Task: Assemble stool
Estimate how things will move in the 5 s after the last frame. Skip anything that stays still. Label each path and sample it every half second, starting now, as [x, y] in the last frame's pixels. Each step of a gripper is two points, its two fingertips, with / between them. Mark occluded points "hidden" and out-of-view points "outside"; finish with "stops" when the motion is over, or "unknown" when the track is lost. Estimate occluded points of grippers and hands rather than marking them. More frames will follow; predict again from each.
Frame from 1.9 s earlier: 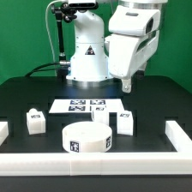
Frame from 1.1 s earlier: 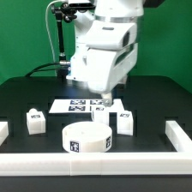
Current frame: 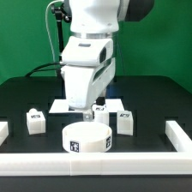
round white stool seat: [87, 137] [87, 137] [87, 137] [87, 137] [85, 138] [83, 138] [99, 140] [122, 142] [143, 144] [153, 145] [152, 145]
gripper: [90, 118]/[99, 106] [84, 130]/[94, 116] [85, 135]/[94, 120] [86, 135]/[94, 123] [90, 129]/[91, 128] [90, 129]/[90, 128] [95, 129]/[95, 128] [127, 132]/[128, 131] [145, 134]/[145, 133] [156, 134]/[156, 133] [154, 139]/[157, 129]

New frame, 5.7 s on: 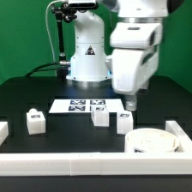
gripper: [138, 109]/[145, 99] [122, 111]/[132, 100] [109, 113]/[132, 106] [108, 112]/[137, 108] [107, 112]/[138, 112] [107, 113]/[138, 113] [107, 113]/[137, 113] [109, 112]/[139, 111] [109, 117]/[138, 116] [112, 124]/[141, 123] [112, 127]/[140, 126]

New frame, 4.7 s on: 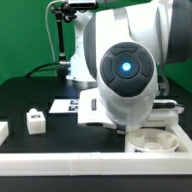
white stool leg: [125, 122] [126, 121] [128, 116] [136, 95] [141, 96] [144, 98] [150, 102] [156, 108] [155, 111] [153, 113] [159, 113]
gripper: [112, 126]/[141, 126] [117, 127]/[135, 127] [120, 124]/[134, 123] [128, 100]/[143, 99] [131, 108]/[147, 106] [137, 101]/[154, 99] [141, 102]/[160, 100] [146, 102]/[166, 100] [145, 105]/[164, 103] [143, 105]/[163, 104] [152, 104]/[170, 103]

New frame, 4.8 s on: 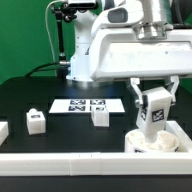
white stool leg: [154, 114] [159, 115] [156, 117] [156, 119] [158, 120] [162, 120] [159, 123] [158, 127] stops
gripper: [147, 105]/[166, 104] [151, 105]/[169, 104] [149, 107]/[165, 108] [150, 107]/[165, 108] [153, 110]/[167, 110] [158, 111]/[172, 111] [155, 114]/[169, 114] [154, 119]/[168, 119] [150, 119]/[172, 119] [146, 107]/[175, 108] [146, 108]/[175, 107]

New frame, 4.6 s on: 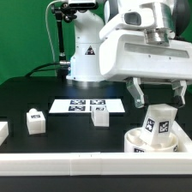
gripper: [146, 105]/[175, 106] [146, 111]/[174, 109] [157, 110]/[184, 104] [157, 112]/[182, 105] [159, 113]/[177, 105] [162, 115]/[165, 106] [166, 117]/[152, 107] [165, 120]/[146, 111] [159, 118]/[149, 113] [153, 118]/[150, 112] [150, 118]/[154, 113]

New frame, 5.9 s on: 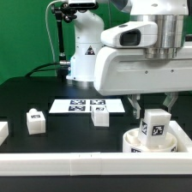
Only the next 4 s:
round white stool seat: [150, 145] [151, 144] [152, 144] [153, 144] [153, 145] stops
white stool leg: [155, 129] [157, 129] [159, 129] [162, 129] [166, 128] [169, 128] stops
gripper: [143, 117]/[160, 115] [148, 116]/[168, 116] [153, 115]/[172, 117] [158, 115]/[175, 118] [167, 114]/[180, 119] [168, 113]/[185, 120] [164, 100]/outside [162, 104]/outside [165, 106]/outside

